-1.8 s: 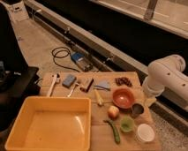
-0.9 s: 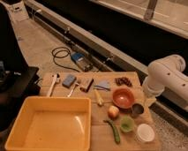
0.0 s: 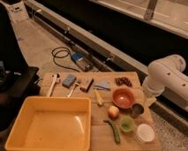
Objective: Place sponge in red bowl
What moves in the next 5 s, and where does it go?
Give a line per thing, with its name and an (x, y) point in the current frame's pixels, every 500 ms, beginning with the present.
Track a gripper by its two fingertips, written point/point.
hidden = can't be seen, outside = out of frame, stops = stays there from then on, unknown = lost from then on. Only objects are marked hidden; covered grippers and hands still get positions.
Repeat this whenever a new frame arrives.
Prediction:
robot's right gripper: (146, 107)/(141, 90) (146, 99)/(140, 81) (131, 89)/(122, 72) (127, 88)/(117, 72) (124, 82)/(112, 69) (103, 76)/(92, 65) (98, 76)/(86, 65) (95, 74)/(83, 65) (83, 76)/(70, 68) (71, 81)/(58, 74) (73, 80)/(60, 74)

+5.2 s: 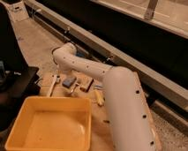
blue sponge: (69, 81) (69, 81) (68, 81) (68, 81) (67, 80) (67, 77) (69, 72) (83, 76) (95, 82) (99, 86) (101, 87)
robot's right gripper: (72, 81)/(58, 76) (73, 82)/(60, 77) (74, 83)/(61, 78) (74, 86)/(62, 81) (69, 84)/(67, 83) (67, 78)/(66, 78) (70, 73)/(69, 73) (85, 76)/(84, 75) (97, 85)/(96, 84) (99, 87)/(98, 86) (102, 87)/(101, 86)

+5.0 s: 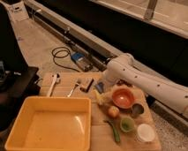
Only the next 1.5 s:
blue sponge: (101, 87) (117, 89) (120, 92) (120, 92)
robot's right gripper: (102, 87)/(101, 86) (116, 90)/(115, 88) (122, 99)/(118, 85) (122, 100)/(118, 85)

